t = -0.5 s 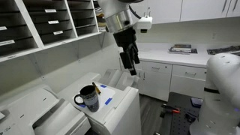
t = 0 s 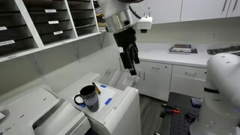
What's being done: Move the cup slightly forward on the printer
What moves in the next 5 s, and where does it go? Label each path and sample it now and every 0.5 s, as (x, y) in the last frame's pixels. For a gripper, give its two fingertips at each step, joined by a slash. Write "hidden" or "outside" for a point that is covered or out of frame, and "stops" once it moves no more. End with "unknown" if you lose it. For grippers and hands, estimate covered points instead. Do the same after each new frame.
black patterned mug: (89, 99) (89, 99) (89, 99) (89, 99) (89, 99) (89, 99) (89, 97) (86, 91) (85, 89) stops
gripper: (136, 64)/(133, 74) (121, 73)/(112, 83) (107, 80)/(93, 86) (103, 84)/(89, 89) (100, 90)/(93, 93) (97, 92)/(95, 93) (97, 91)/(95, 91) (94, 85)/(92, 85) (92, 84)/(91, 84) (91, 83)/(88, 84) (92, 77)/(82, 80)

